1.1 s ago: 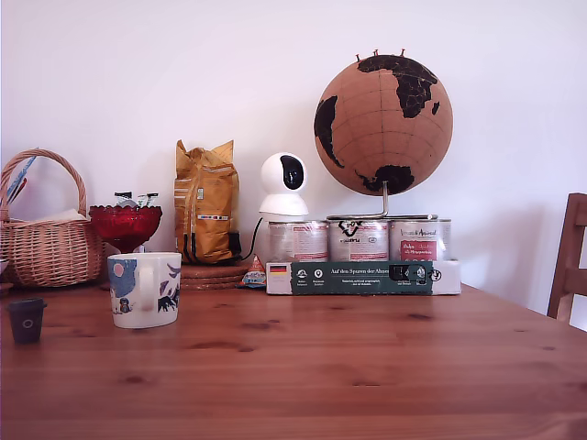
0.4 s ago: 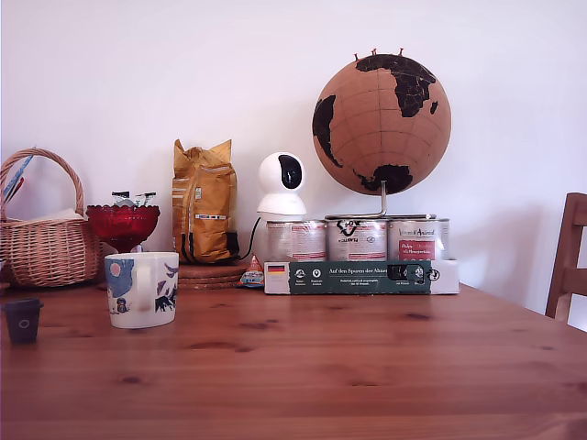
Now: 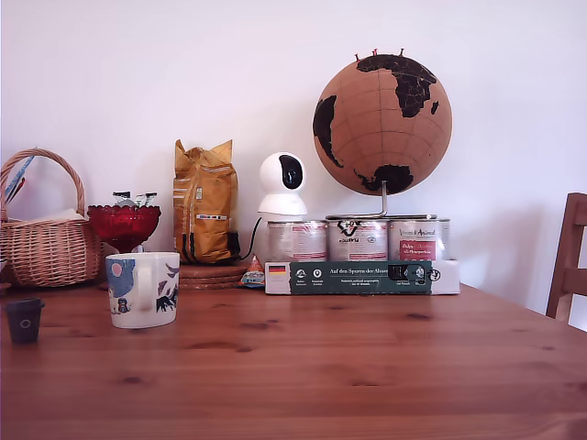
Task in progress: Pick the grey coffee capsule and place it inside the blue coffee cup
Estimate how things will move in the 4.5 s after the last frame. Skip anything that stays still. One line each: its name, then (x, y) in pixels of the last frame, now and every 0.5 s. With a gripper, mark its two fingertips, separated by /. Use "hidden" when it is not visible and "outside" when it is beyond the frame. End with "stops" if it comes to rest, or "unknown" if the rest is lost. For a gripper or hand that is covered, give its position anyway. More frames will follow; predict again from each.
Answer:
grey coffee capsule: (25, 321) (25, 321) (25, 321) (24, 322) (35, 280) (91, 184) (132, 198) hidden hidden hidden
gripper: outside outside/(3, 288) outside/(36, 306) (16, 322)/(65, 321) (34, 300)/(60, 298) (97, 150)/(118, 145) (146, 207)/(165, 204) (133, 238)/(159, 236) (126, 195)/(138, 193) (57, 86)/(57, 86)

